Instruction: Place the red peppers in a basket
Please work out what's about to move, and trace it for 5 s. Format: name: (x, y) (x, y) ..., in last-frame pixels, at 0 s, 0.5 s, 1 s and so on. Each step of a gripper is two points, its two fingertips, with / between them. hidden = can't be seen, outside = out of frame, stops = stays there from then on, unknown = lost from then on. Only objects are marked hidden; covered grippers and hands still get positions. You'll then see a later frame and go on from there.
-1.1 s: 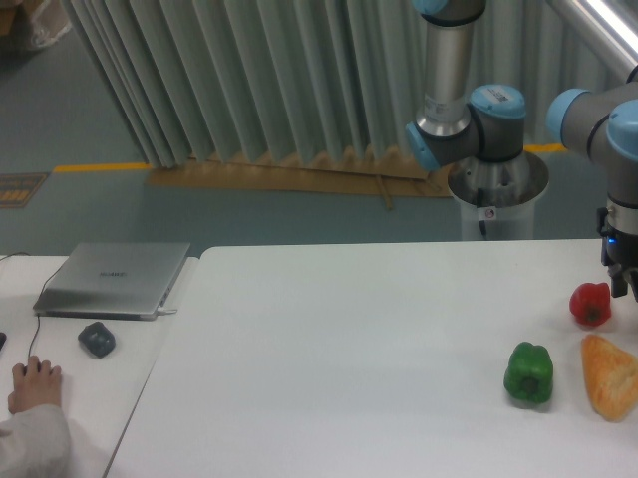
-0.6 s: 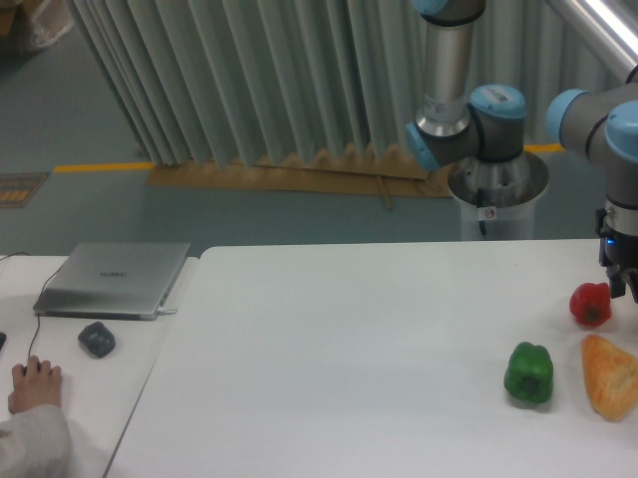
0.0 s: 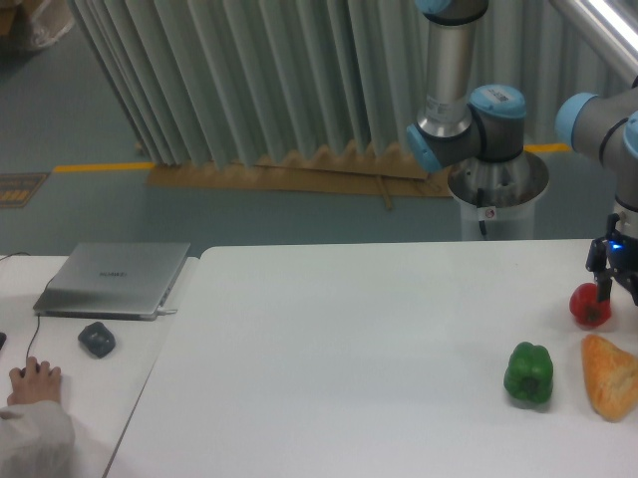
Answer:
gripper: outside/(603, 303) outside/(604, 296) outside/(606, 298) outside/(602, 295) (613, 317)/(570, 284) (604, 313)/(565, 279) (623, 314)/(583, 279) (627, 313)/(583, 281) (618, 314)/(576, 281) (606, 314)/(569, 284) (601, 309)/(582, 295)

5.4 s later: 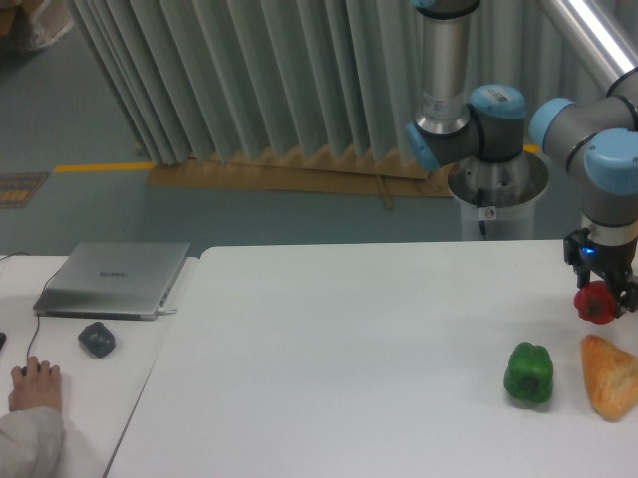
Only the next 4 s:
red bell pepper: (596, 302) (614, 304) (636, 300) hidden hidden hidden hidden hidden hidden
gripper: (609, 311)/(589, 296) (632, 314)/(613, 298) outside outside outside outside outside outside outside

